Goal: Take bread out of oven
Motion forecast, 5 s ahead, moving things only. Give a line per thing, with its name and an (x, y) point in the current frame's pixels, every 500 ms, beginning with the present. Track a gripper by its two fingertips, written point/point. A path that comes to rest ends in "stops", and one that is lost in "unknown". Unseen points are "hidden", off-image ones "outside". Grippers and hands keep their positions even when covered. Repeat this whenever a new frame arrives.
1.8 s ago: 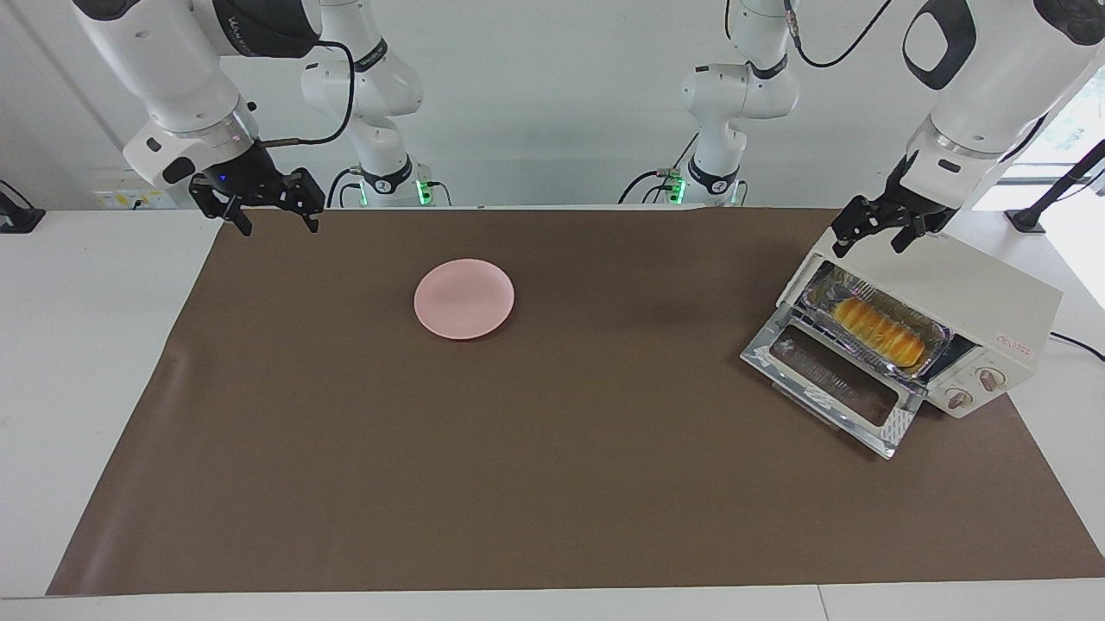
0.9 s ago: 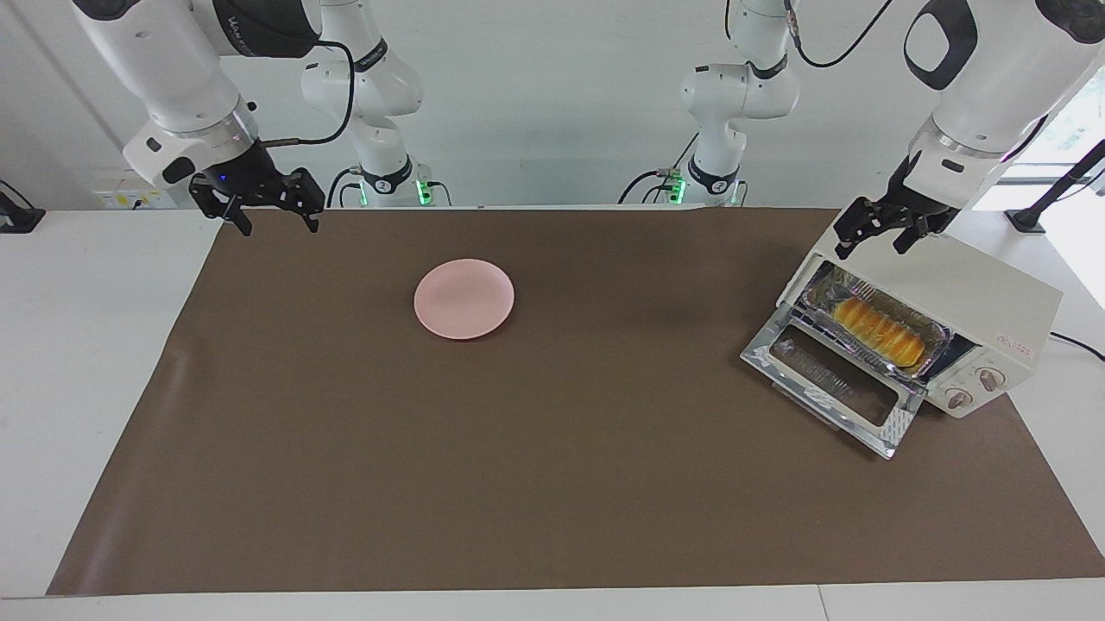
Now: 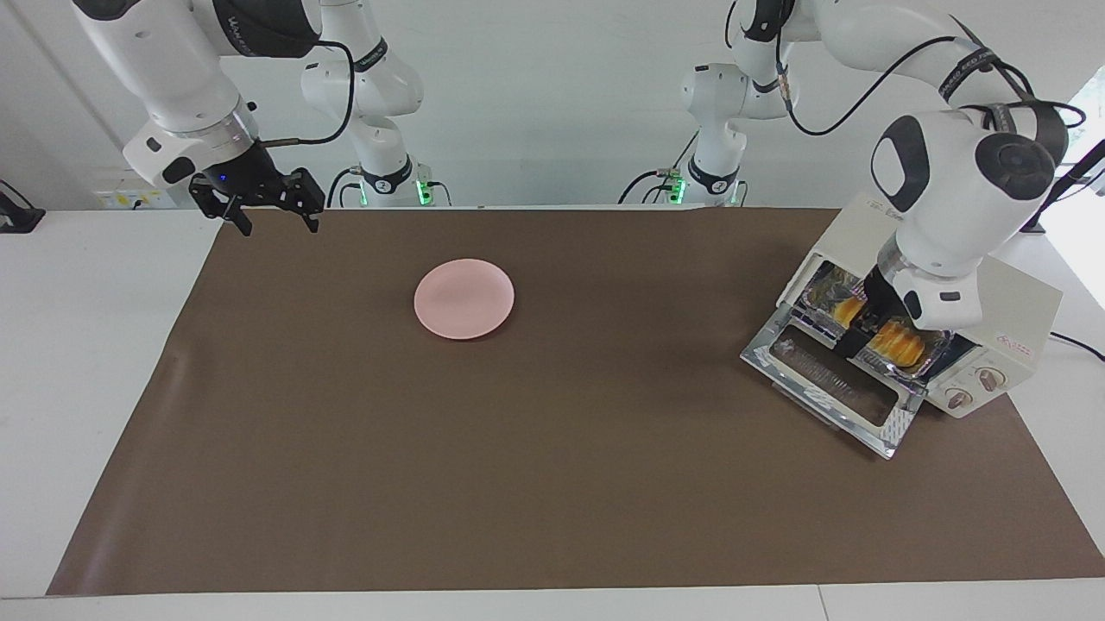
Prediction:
foil tray: (872, 324) (872, 324) (872, 324) (872, 324) (869, 332) (838, 354) (723, 367) (628, 354) (607, 350) (596, 351) (595, 352)
golden ridged bread loaf: (879, 331) (879, 331) (879, 331) (879, 331) (878, 341) (842, 362) (718, 375) (623, 367) (602, 362) stops
robot's left gripper: (844, 356)/(871, 318) (832, 371)/(855, 331) (825, 362)/(848, 324) (821, 364)/(841, 329) (829, 348)/(832, 343) (806, 357)/(806, 357) (664, 354)/(665, 354) (591, 341)/(592, 341) (573, 344)/(574, 344) (558, 343)/(571, 341) (623, 350)/(674, 338)
robot's right gripper: (251, 230)/(312, 227) (251, 230)/(312, 227) (251, 230)/(312, 227) (251, 230)/(312, 227) (250, 230)/(312, 228) (249, 230)/(311, 228) (251, 230)/(312, 227) (249, 230)/(310, 228) (250, 229)/(311, 227) (258, 230)/(320, 227) (320, 242)/(380, 242)

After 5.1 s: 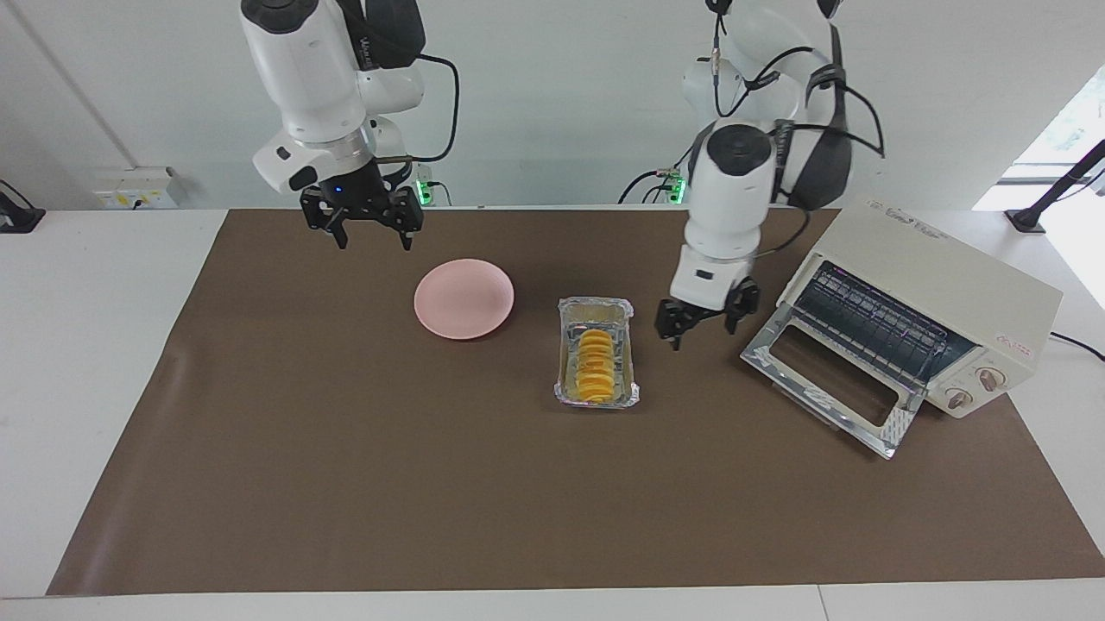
foil tray: (596, 352) (596, 352) (596, 352) (596, 352) (596, 352) (592, 352) (583, 358) (504, 382) (436, 407) (425, 411) (420, 412)
golden ridged bread loaf: (596, 366) (596, 366) (596, 366) (596, 366) (596, 366) (591, 366) (579, 371) (503, 394) (438, 421) (429, 424) (425, 426)
robot's left gripper: (679, 347)/(730, 332) (833, 308)/(876, 288) (824, 283)/(868, 263) (835, 278)/(876, 259) (823, 264)/(869, 250) (822, 244)/(869, 234) (821, 245)/(870, 237) (822, 243)/(872, 237) (828, 240)/(882, 237) stops
robot's right gripper: (347, 245)/(406, 246) (460, 292)/(512, 298) (522, 327)/(569, 337) (525, 351)/(571, 361) (528, 356)/(572, 361) (551, 363)/(562, 364) (552, 362)/(553, 362) (458, 388)/(459, 388) (392, 421)/(393, 421) (379, 422)/(395, 421) (354, 402)/(406, 400)

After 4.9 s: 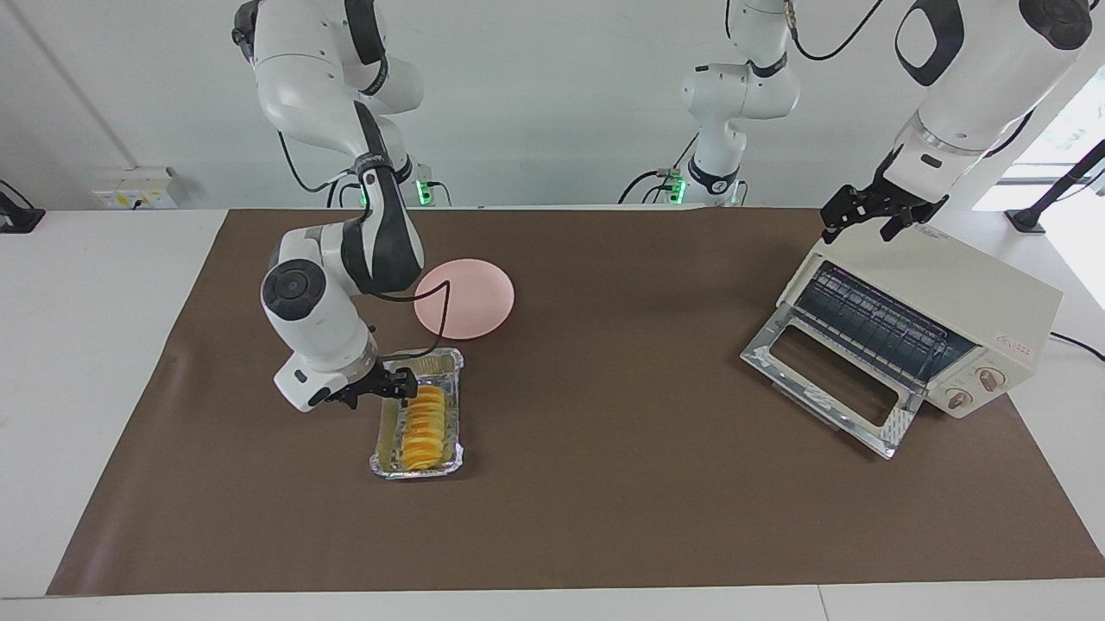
golden ridged bread loaf: (425, 426) (425, 426) (424, 426) (420, 430) (417, 431) (412, 415) (438, 347) (464, 311) (469, 300) stops
robot's right gripper: (357, 404)/(402, 403) (378, 402)/(432, 399) (390, 415)/(441, 412) (403, 419)/(432, 417) (412, 418)/(418, 418) (406, 399)/(411, 399) (438, 324)/(443, 324) (474, 291)/(478, 291) (467, 287)/(470, 288) (458, 287)/(481, 288) (415, 273)/(465, 274)

